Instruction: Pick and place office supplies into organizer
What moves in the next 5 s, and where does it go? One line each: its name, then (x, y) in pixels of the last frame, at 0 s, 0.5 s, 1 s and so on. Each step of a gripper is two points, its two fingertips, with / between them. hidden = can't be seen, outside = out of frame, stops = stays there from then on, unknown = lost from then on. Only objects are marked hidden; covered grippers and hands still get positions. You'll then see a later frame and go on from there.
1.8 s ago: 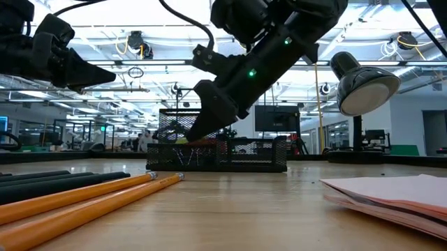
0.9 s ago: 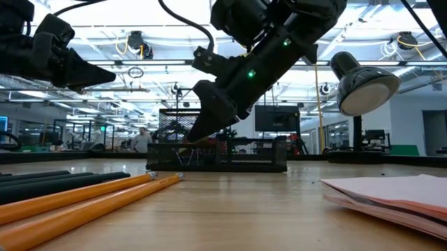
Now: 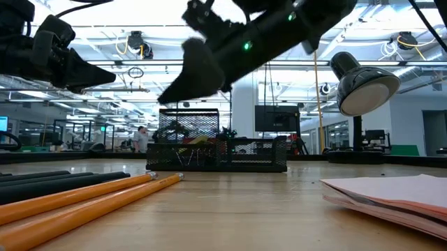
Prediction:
robot's left gripper: (117, 79)/(116, 78) (116, 80)/(116, 79) (110, 77)/(108, 76) (99, 95)/(96, 92) (71, 59)/(65, 54) (62, 25)/(52, 18) outside (150, 37)/(155, 29) (170, 106)/(177, 102) (169, 112)/(176, 108) (158, 146)/(188, 139)
robot's right gripper: (163, 96)/(168, 96) (199, 48)/(200, 49) (254, 42)/(254, 43) (276, 74)/(276, 74) (276, 87)/(276, 87) (277, 88)/(277, 88) (276, 95)/(276, 95) (278, 104)/(278, 104) (280, 109)/(280, 109) (276, 95)/(276, 95) (276, 94)/(276, 94)

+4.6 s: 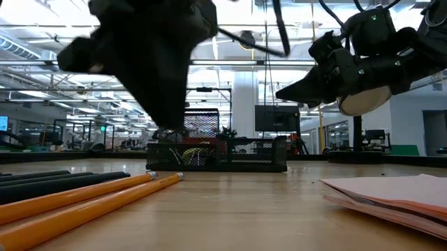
orange pencil: (88, 211) (88, 211) (88, 211) (107, 204) (137, 192) (162, 160) (160, 46) hidden hidden hidden (175, 35)
orange pencil: (70, 197) (70, 197) (70, 197) (71, 196) (74, 193) stops
robot's left gripper: (166, 127)/(173, 124) (160, 147)/(194, 139) (158, 181)/(188, 180) (161, 192)/(177, 193) (214, 185)/(217, 184) (255, 133)/(259, 132) outside outside outside outside outside
robot's right gripper: (276, 94)/(276, 94) (276, 94)/(276, 94) (276, 97)/(276, 97) (276, 96)/(276, 96) (276, 96)/(276, 96) (277, 94)/(277, 94) (277, 93)/(277, 93) (277, 89)/(277, 89) (279, 84)/(279, 84) (278, 77)/(278, 77) (277, 72)/(277, 72)

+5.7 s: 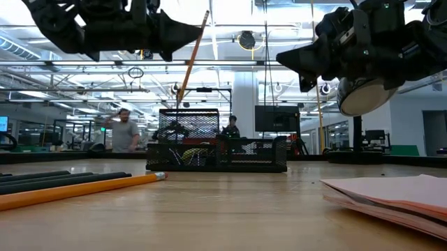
orange pencil: (193, 59) (196, 91) (198, 100) (199, 109) (200, 119) stops
robot's left gripper: (202, 32)/(202, 30) (210, 65)/(210, 64) (214, 86)/(214, 86) (214, 101)/(214, 101) (215, 102)/(215, 101) (220, 91)/(219, 87) (188, 51)/(190, 47) (133, 44)/(139, 26) (123, 139)/(138, 132) (149, 142)/(165, 138) (139, 175)/(153, 177)

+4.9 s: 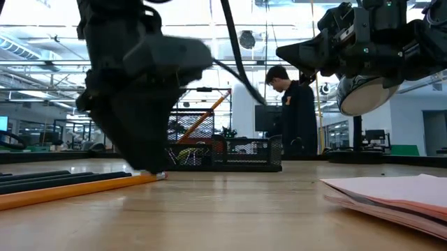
orange pencil: (75, 190) (75, 190) (86, 185) (113, 123) hidden hidden (137, 3) (155, 20) (157, 29) (180, 55) (190, 95)
robot's left gripper: (142, 168)/(155, 168) (138, 187)/(148, 191) (151, 191)/(151, 191) (216, 112)/(217, 110) outside outside outside outside outside (193, 18)/(193, 18) (207, 62)/(207, 62)
robot's right gripper: (276, 52)/(276, 52) (276, 52)/(276, 52) (276, 54)/(276, 54) (276, 55)/(276, 55) (276, 55)/(276, 55) (276, 55)/(276, 55) (276, 55)/(276, 55) (276, 58)/(276, 58) (276, 58)/(276, 58) stops

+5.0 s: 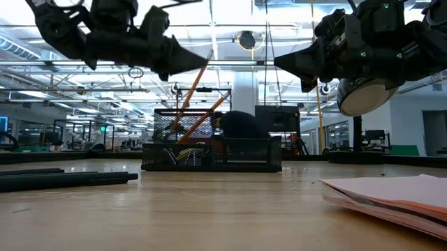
yellow binder clip: (186, 154) (186, 154) (177, 154) stops
orange pencil: (190, 95) (193, 114) (193, 119) stops
robot's left gripper: (207, 62)/(207, 62) (211, 89)/(211, 89) (212, 103)/(212, 102) (213, 99)/(214, 97) (212, 72)/(212, 66) (150, 62)/(147, 58) (78, 138)/(76, 138) (61, 149)/(54, 146) (47, 166)/(41, 168) (50, 178)/(47, 178) (79, 145)/(68, 135)

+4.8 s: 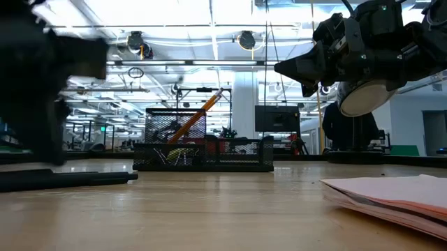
black pen: (25, 174) (25, 174) (25, 174) (34, 175) (58, 153) (115, 53) (153, 5) (160, 15) (168, 47) (183, 88) (185, 112)
robot's left gripper: (64, 163)/(54, 158) (43, 157)/(34, 152) (4, 197)/outside (14, 200)/(13, 200) (98, 150)/(97, 150) (164, 13)/(164, 12) outside outside (183, 33)/(182, 32) (194, 70)/(194, 69) (202, 97)/(202, 96)

